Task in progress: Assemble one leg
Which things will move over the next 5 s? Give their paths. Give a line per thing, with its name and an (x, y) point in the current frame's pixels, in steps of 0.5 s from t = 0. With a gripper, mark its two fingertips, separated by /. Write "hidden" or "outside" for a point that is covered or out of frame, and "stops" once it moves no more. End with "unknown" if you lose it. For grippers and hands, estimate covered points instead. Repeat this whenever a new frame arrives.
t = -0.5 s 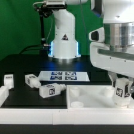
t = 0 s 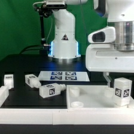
gripper: (115, 87)/outside (113, 90)/outside (116, 92)/(131, 89) (117, 91)/(129, 91) (116, 89)/(124, 92) (113, 88)/(126, 92) (107, 89)/(133, 91) (111, 91)/outside (117, 91)/(129, 91) (121, 89)/(129, 92) (123, 89)/(128, 93)

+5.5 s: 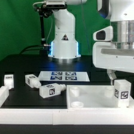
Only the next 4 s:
gripper: (118, 86)/outside (113, 87)/outside (114, 89)/(130, 88) (118, 87)/(129, 89) (122, 87)/(127, 91) (122, 87)/(128, 92) (115, 87)/outside (112, 90)/outside (116, 91)/(129, 92)

